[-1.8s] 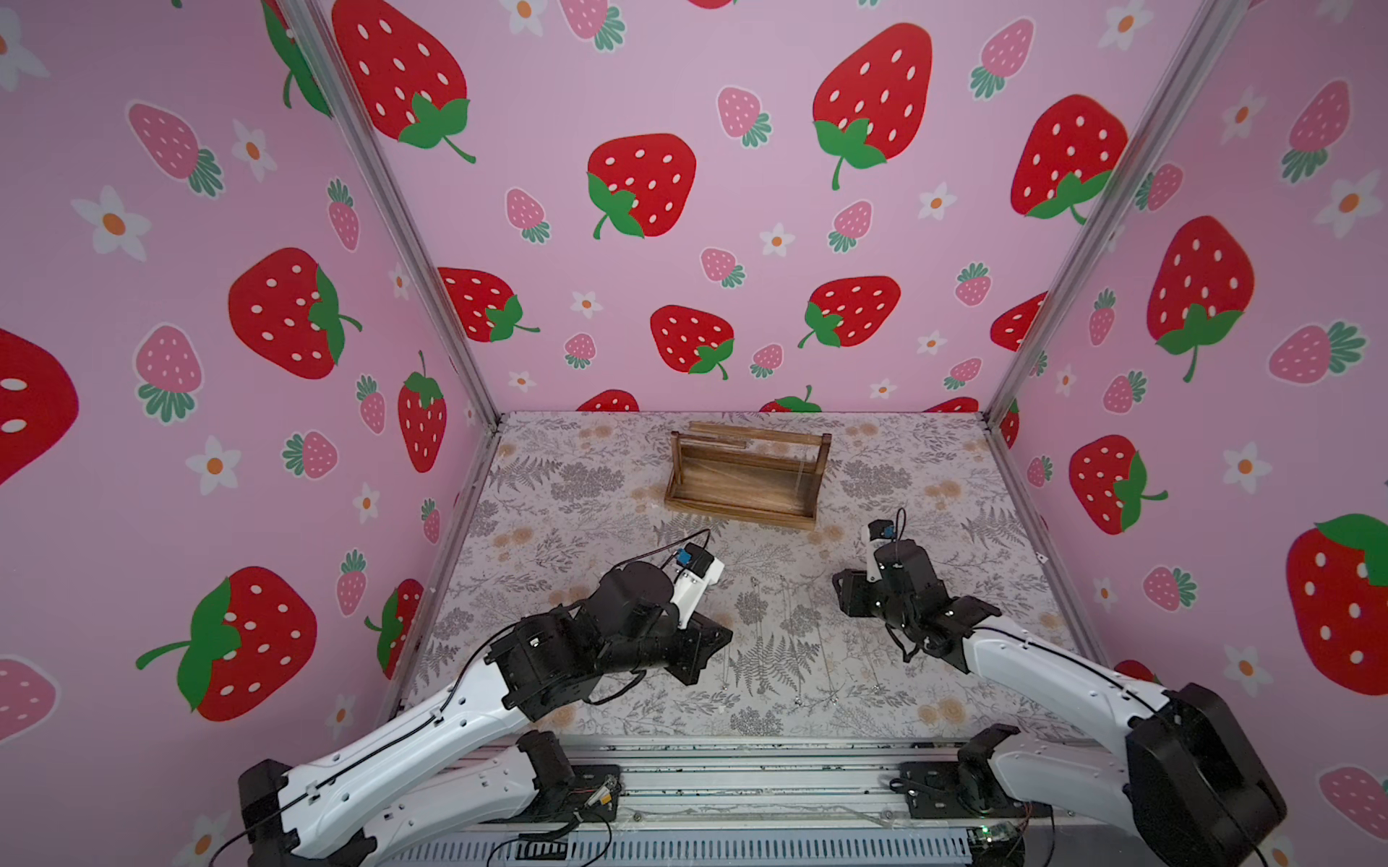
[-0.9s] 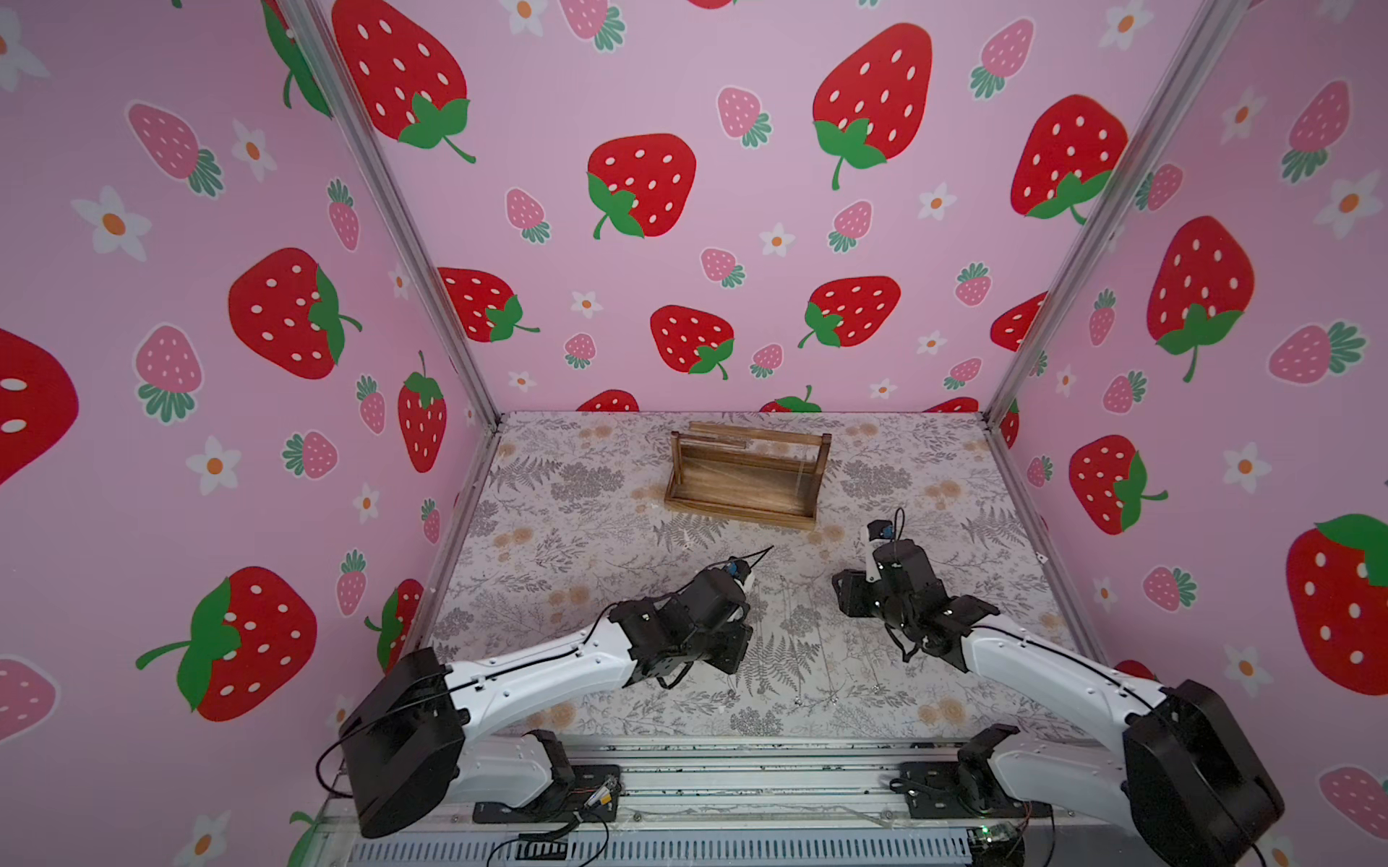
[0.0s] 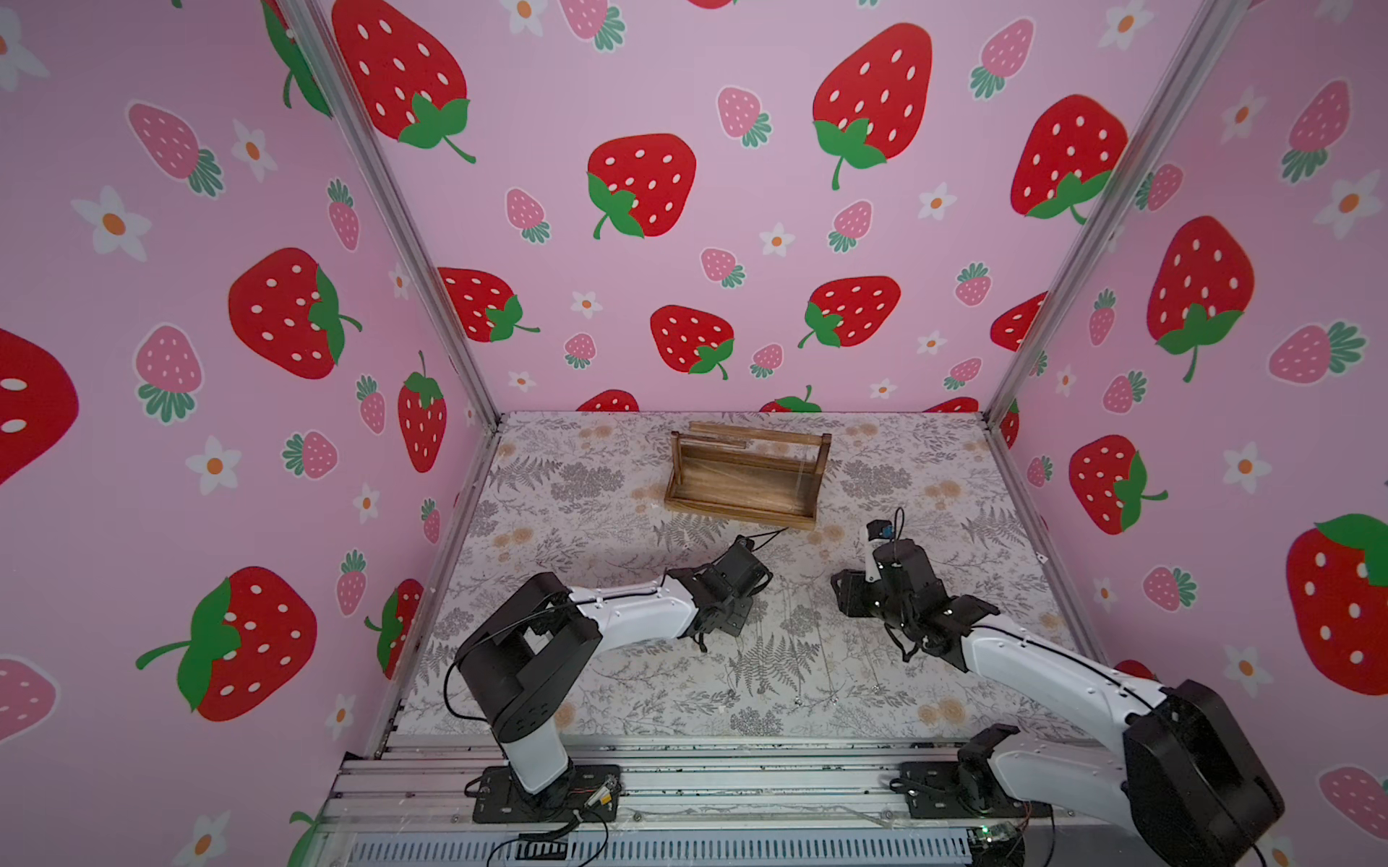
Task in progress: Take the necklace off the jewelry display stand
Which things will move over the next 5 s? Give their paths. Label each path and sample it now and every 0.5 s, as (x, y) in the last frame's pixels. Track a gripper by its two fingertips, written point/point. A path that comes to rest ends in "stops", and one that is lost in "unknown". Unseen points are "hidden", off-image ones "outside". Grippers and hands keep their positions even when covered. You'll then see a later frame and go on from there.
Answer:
robot's left gripper: (725, 601)/(725, 601) (728, 588)/(728, 588) (728, 585)/(728, 585) (730, 582)/(730, 582) (726, 578)/(736, 582) (741, 563)/(750, 567) (774, 489)/(784, 492) (778, 472)/(786, 474) (797, 464)/(803, 466) (808, 460)/(815, 462) (806, 453)/(813, 456)

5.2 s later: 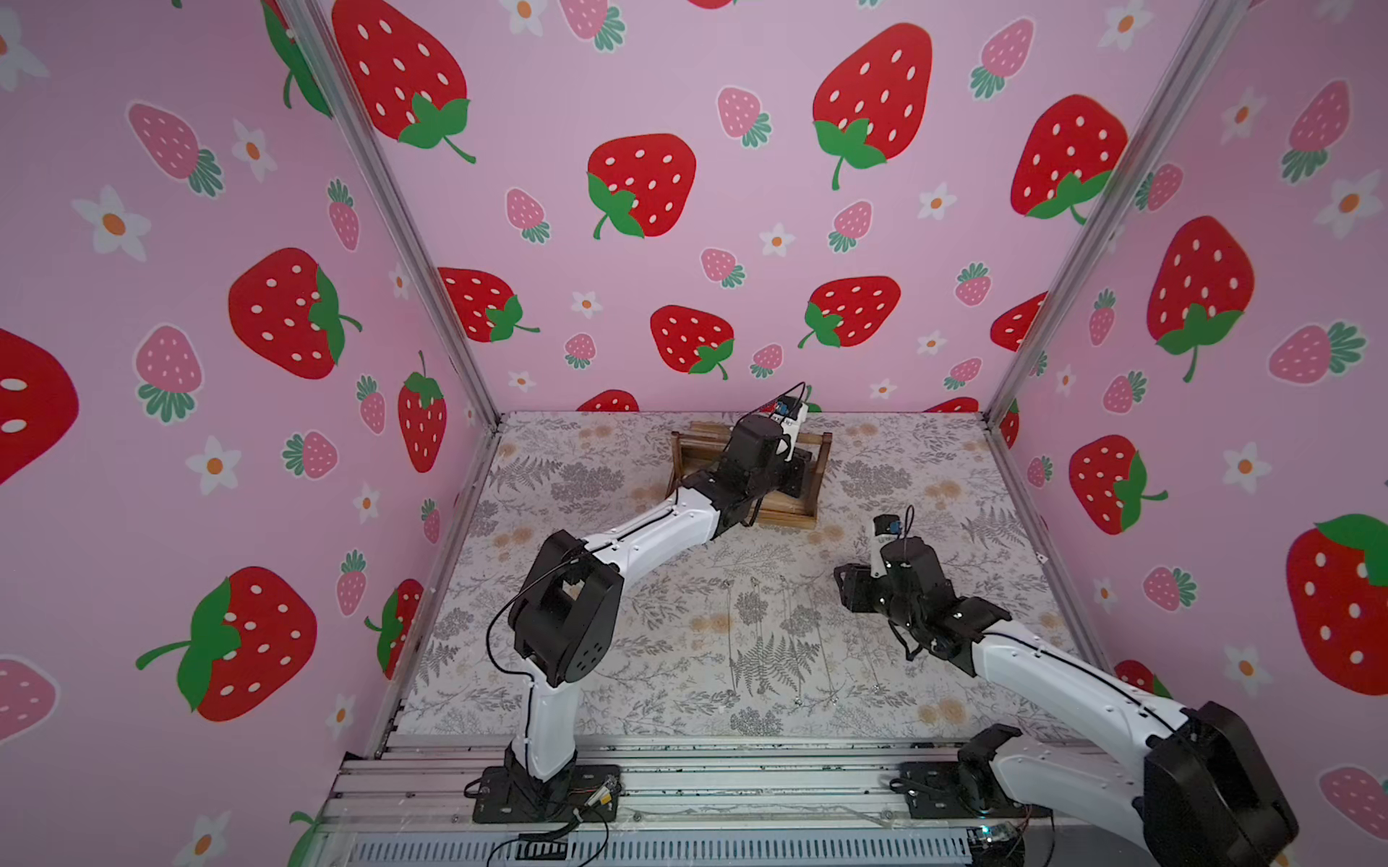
thin gold chain necklace: (800, 473) (793, 474) (759, 475) (701, 481) (671, 516) (664, 587) (679, 642) (682, 663) (687, 673) stops
robot's left gripper: (806, 453)/(812, 456) (802, 449)/(802, 449) (752, 420)/(752, 420) (676, 429)/(676, 429) (652, 449)/(652, 449) (664, 535)/(664, 535) (681, 608)/(681, 608) (681, 630)/(681, 630) (687, 645)/(687, 645) (691, 653)/(691, 653) (698, 633)/(698, 633)

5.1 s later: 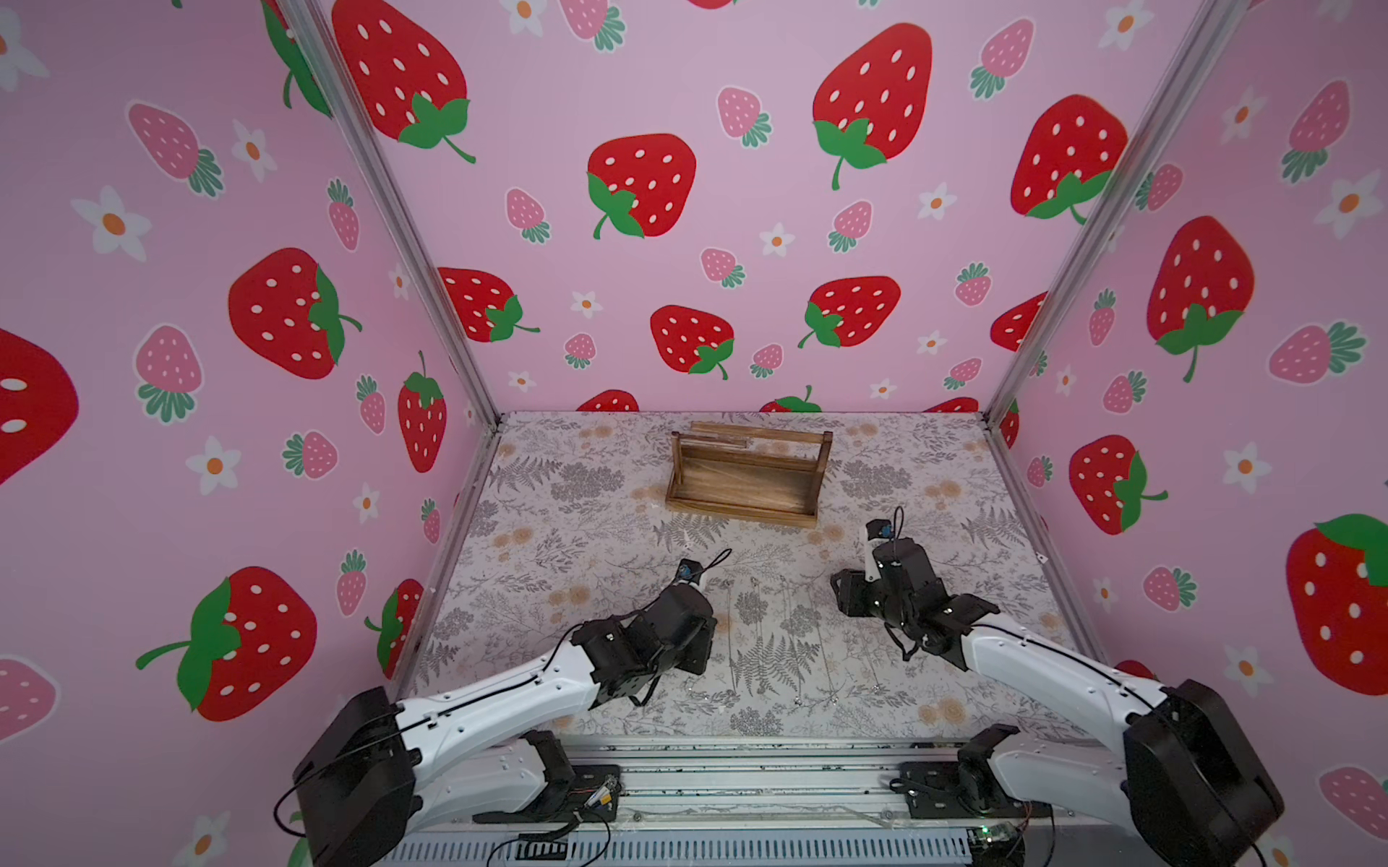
thin gold chain necklace: (696, 672) (696, 644) (696, 634) stops
robot's left gripper: (698, 629)/(698, 629) (701, 589)/(701, 589) (699, 580)/(699, 580) (703, 573)/(703, 573) (696, 572)/(708, 575) (675, 534)/(726, 544) (544, 537)/(600, 523) (526, 561)/(579, 549) (556, 524)/(605, 521) stops
robot's right gripper: (843, 582)/(867, 582) (840, 585)/(864, 585) (841, 584)/(865, 584) (842, 584)/(866, 584) (842, 584)/(866, 584) (847, 569)/(900, 572) (937, 561)/(998, 574) (919, 535)/(973, 545) (914, 522)/(965, 530) stops

